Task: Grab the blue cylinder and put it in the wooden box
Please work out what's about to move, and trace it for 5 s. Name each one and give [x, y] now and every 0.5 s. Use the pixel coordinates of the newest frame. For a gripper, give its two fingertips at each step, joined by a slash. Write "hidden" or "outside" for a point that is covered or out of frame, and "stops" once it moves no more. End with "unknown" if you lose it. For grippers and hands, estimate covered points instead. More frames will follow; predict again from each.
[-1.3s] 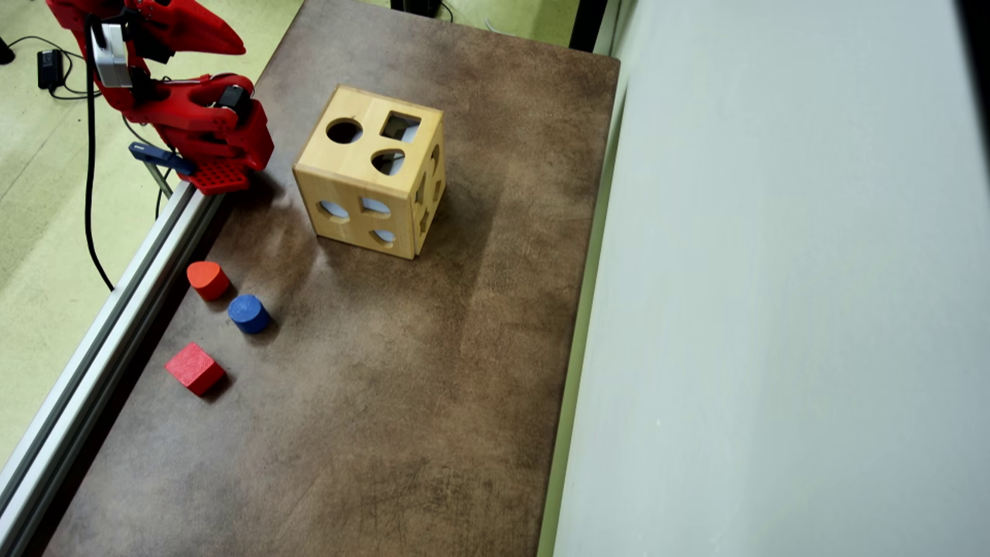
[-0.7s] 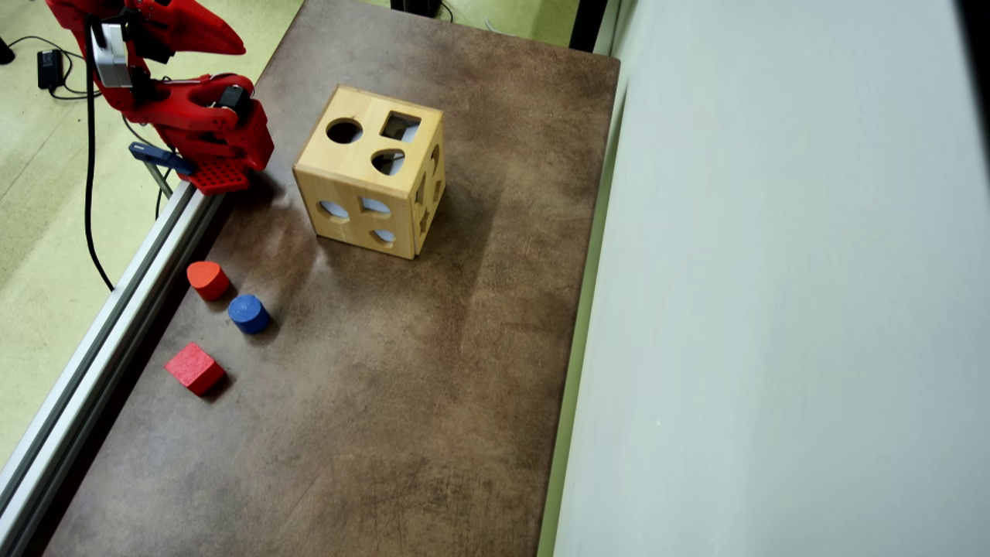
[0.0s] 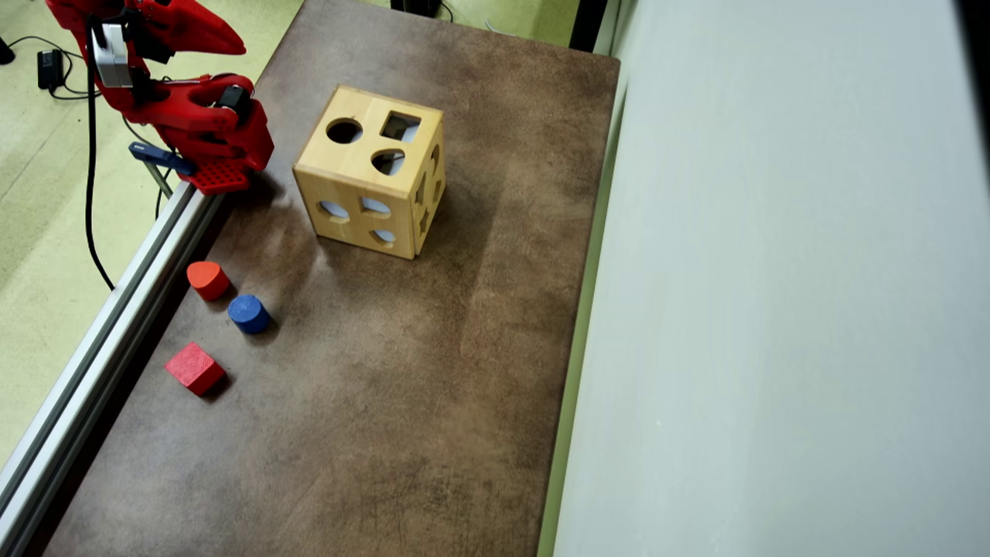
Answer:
gripper: [252, 54]/[252, 53] [272, 68]/[273, 68] [263, 143]/[263, 143] [246, 208]/[246, 208] [230, 229]/[230, 230] [244, 269]/[245, 270] [243, 282]/[244, 282] [241, 295]/[242, 298] [241, 295]/[248, 306] [243, 285]/[250, 297] [229, 287]/[242, 317]

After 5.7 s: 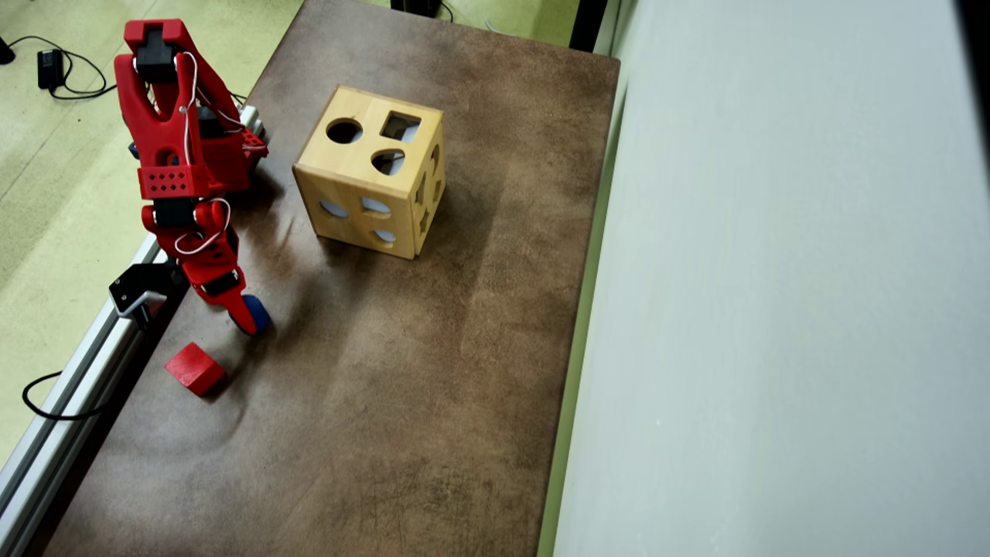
blue cylinder: [249, 314] [249, 314] [251, 317] [252, 318] [252, 318] [251, 318] [251, 317] [251, 317] [243, 308] [251, 247] [258, 187]
gripper: [229, 294]/[242, 325] [240, 299]/[254, 330] [243, 297]/[259, 328] [245, 304]/[260, 335] [245, 305]/[260, 335] [245, 305]/[257, 330] [245, 305]/[253, 322] [245, 305]/[253, 321] [239, 300]/[247, 316] [232, 267]/[240, 281] [255, 200]/[266, 209]

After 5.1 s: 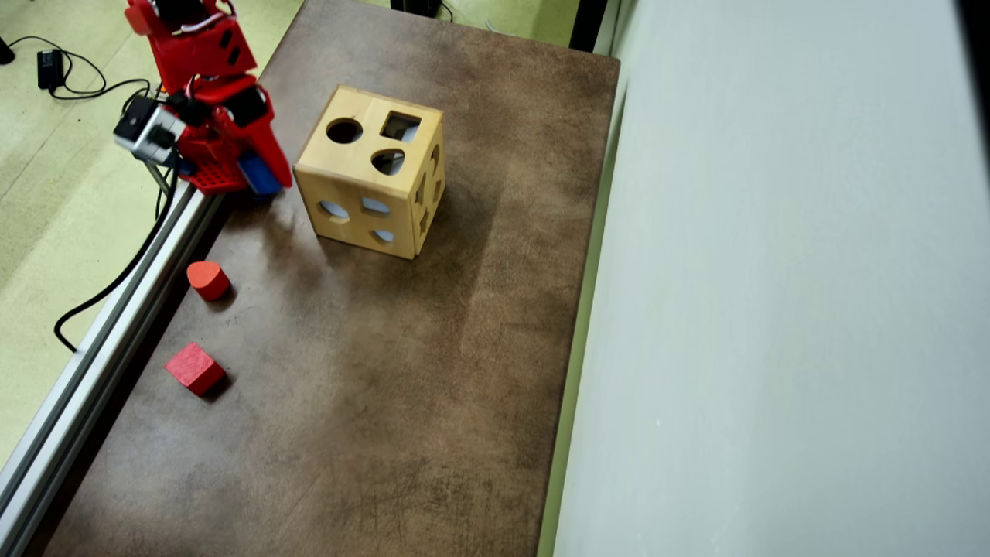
blue cylinder: [260, 175] [309, 128] [332, 114] [337, 107] [336, 114] [340, 119] [345, 124] [346, 125] [346, 125] hidden hidden
gripper: [263, 184]/[276, 191] [313, 135]/[333, 135] [324, 120]/[345, 118] [324, 114]/[346, 112] [319, 119]/[341, 117] [321, 121]/[343, 120] [327, 127]/[349, 126] [323, 129]/[346, 129] [334, 130]/[356, 128] [329, 128]/[358, 127] [324, 123]/[353, 121]

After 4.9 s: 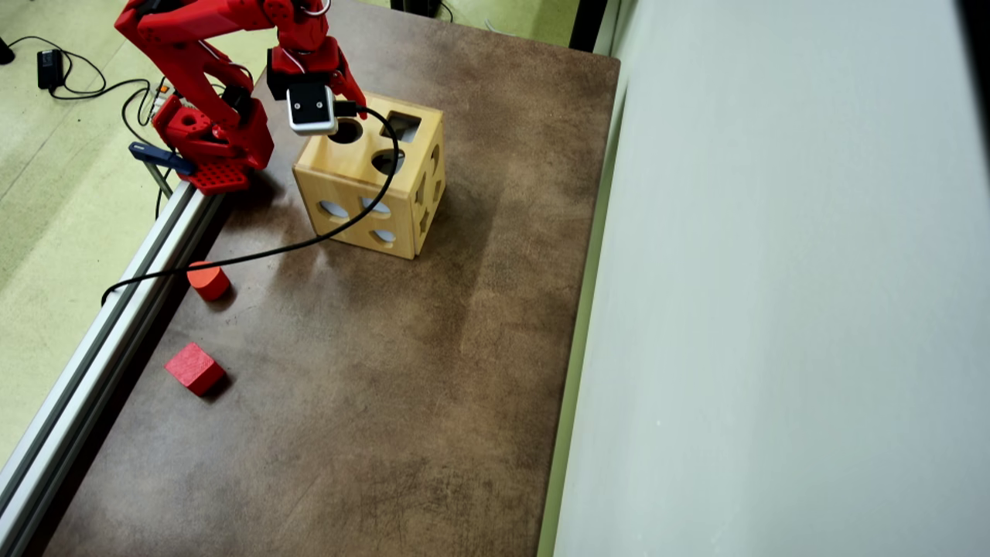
gripper: [324, 123]/[353, 122] [323, 117]/[341, 114] [322, 72]/[323, 71] [288, 36]/[289, 35] [239, 18]/[239, 17] [248, 47]/[248, 47] stops

